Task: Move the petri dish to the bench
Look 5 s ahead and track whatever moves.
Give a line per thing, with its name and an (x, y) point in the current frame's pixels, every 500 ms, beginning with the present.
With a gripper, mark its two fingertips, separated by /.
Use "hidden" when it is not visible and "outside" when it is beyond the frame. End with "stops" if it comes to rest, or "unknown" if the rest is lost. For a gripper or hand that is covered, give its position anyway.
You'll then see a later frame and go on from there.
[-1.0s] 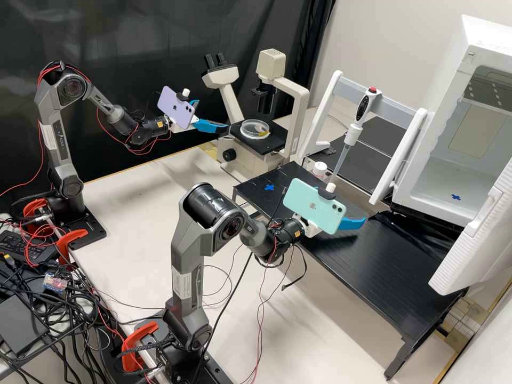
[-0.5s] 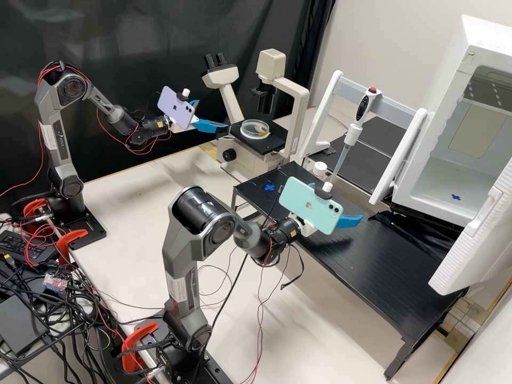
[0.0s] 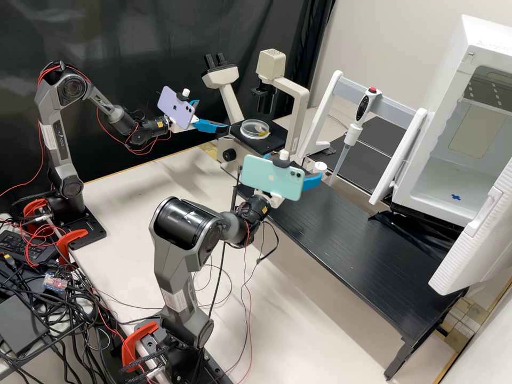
robot's right gripper: (320, 174)/(279, 158) (289, 138)/(247, 130) (280, 130)/(241, 124) (276, 125)/(239, 119) (278, 128)/(242, 122) (276, 129)/(250, 123) (277, 136)/(251, 131) (279, 140)/(254, 134) (282, 143)/(256, 137) (281, 141)/(254, 135) (284, 146)/(255, 139)

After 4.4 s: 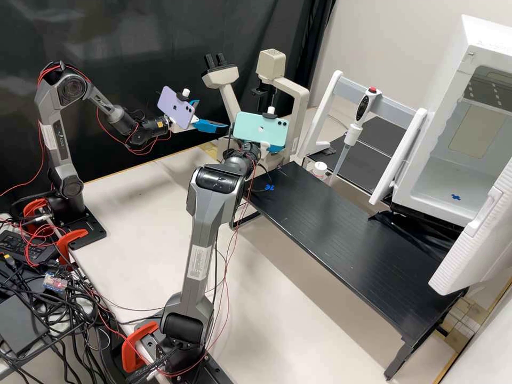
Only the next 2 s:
robot's right gripper: (283, 141)/(256, 134) (281, 141)/(252, 135) (291, 173)/(262, 164) (292, 183)/(264, 174) (298, 188)/(259, 175)

